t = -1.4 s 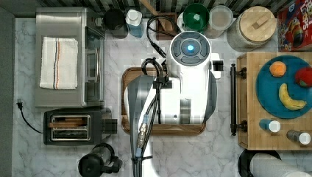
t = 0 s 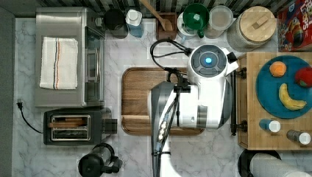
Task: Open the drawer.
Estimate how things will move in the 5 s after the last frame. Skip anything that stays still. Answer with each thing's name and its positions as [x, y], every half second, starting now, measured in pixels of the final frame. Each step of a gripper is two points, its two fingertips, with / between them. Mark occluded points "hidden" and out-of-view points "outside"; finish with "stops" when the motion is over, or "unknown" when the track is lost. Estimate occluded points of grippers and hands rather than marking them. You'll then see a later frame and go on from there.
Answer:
wooden drawer with black handle: [266, 100] [266, 100] [266, 100] [266, 100] [266, 100] [266, 100] [266, 100] [266, 100] [259, 100] [244, 100] [231, 100]
bag of potato chips: hidden hidden hidden hidden hidden hidden hidden hidden hidden [243, 90] [235, 90]
pale wooden block: hidden hidden hidden hidden hidden hidden hidden hidden hidden [243, 118] [234, 118]
gripper: [214, 85]/[190, 80] [228, 85]/[203, 84] [244, 88]/[220, 87] [244, 87]/[221, 85] [239, 90]/[217, 90] [239, 98]/[218, 97] [238, 98]/[217, 96] [237, 98]/[217, 95] [230, 95]/[210, 92] [209, 93]/[190, 91] [194, 92]/[175, 91]

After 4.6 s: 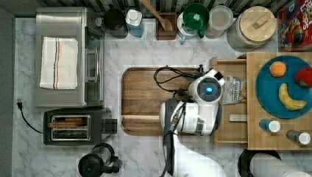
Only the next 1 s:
wooden drawer with black handle: [240, 100] [229, 100] [222, 100]
bag of potato chips: [243, 90] [233, 90] [226, 90]
pale wooden block: [243, 118] [233, 118] [225, 118]
gripper: [205, 93]/[186, 92] [193, 92]/[173, 91] [187, 93]/[168, 90]

